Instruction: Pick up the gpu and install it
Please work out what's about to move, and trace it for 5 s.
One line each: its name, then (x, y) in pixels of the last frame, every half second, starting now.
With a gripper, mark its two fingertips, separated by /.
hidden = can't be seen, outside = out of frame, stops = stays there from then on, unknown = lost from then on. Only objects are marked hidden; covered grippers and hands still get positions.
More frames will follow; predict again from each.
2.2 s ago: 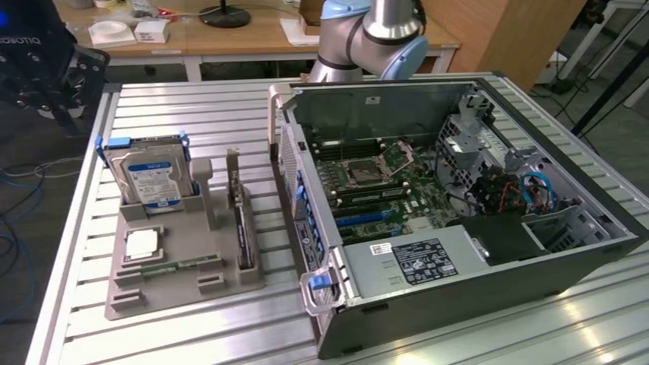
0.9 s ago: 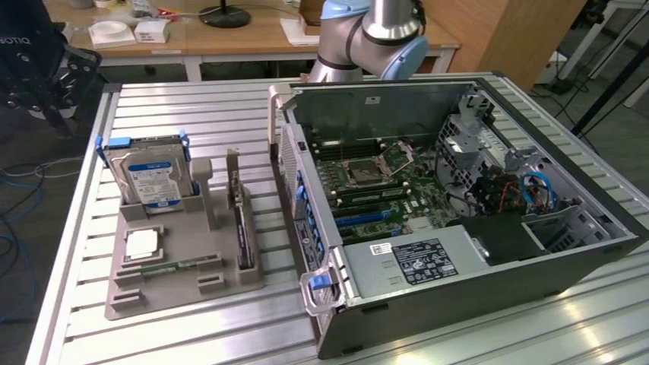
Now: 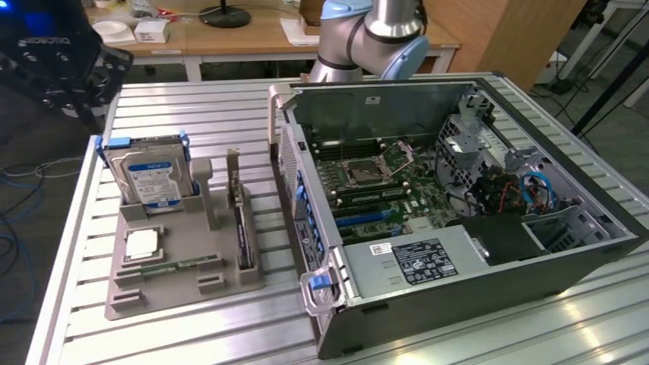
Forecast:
gripper: (98, 132)/(97, 132) (119, 131)/(119, 131) (140, 129)/(140, 129) (160, 127)/(160, 128) (180, 126)/(179, 126) (199, 125)/(198, 125) (217, 123)/(216, 123) (222, 123)/(222, 123) stops

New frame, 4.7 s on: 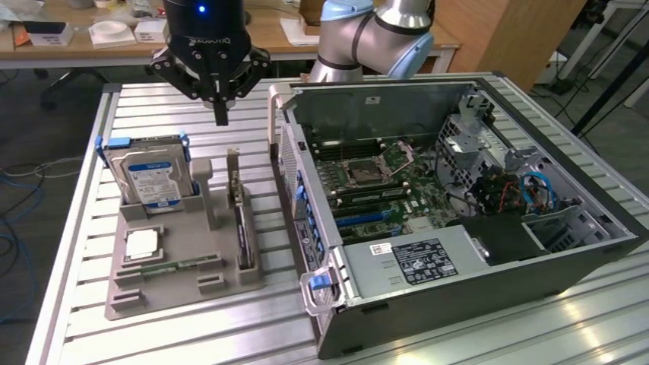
gripper: (222, 123)/(222, 123) (227, 123)/(217, 123) (234, 122)/(209, 123) (239, 121)/(204, 122) (239, 121)/(204, 122) (239, 122)/(204, 123) stops

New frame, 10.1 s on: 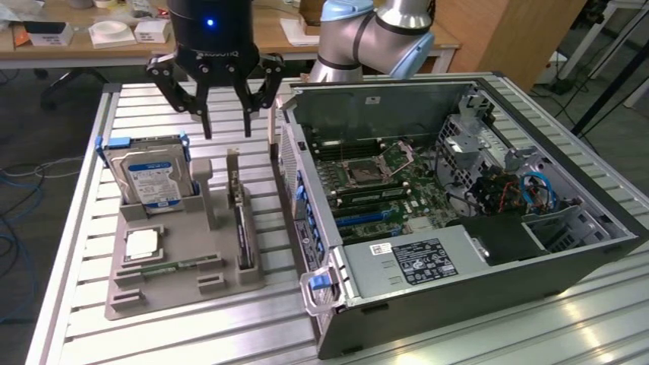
gripper: (246, 134)/(210, 136) (246, 137)/(211, 139) (246, 141)/(212, 143) (247, 146)/(212, 148) (247, 150)/(213, 152) (247, 154)/(214, 156) (248, 158)/(215, 160) (248, 161)/(215, 164) (249, 165)/(216, 167) (249, 168)/(216, 170) (250, 171)/(216, 173)

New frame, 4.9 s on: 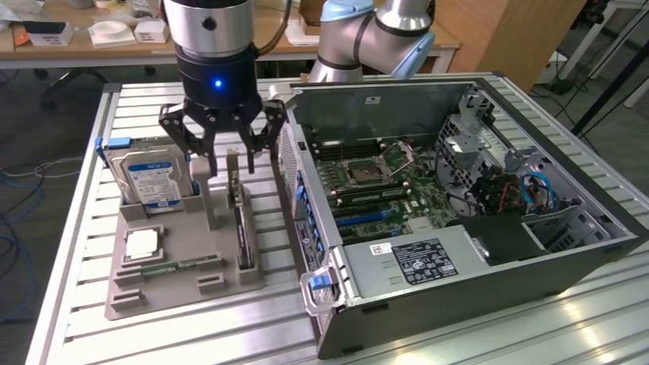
gripper: (250, 170)/(216, 173) (250, 173)/(217, 176) (250, 175)/(217, 177) (250, 175)/(217, 177) (250, 179)/(218, 181) (251, 183)/(219, 186) (251, 188)/(219, 191) (251, 192)/(220, 195) (252, 197)/(221, 199) (252, 201)/(221, 204) (252, 204)/(222, 207)

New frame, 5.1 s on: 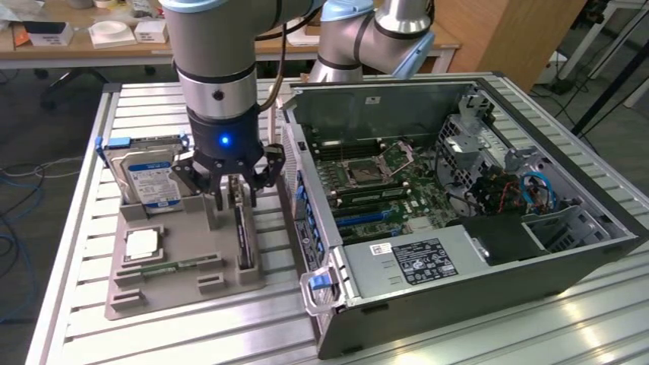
gripper: (252, 204)/(222, 207) (252, 204)/(222, 207) (253, 207)/(222, 210) (253, 212)/(223, 215) (254, 218)/(224, 221) (254, 222)/(225, 225) stops

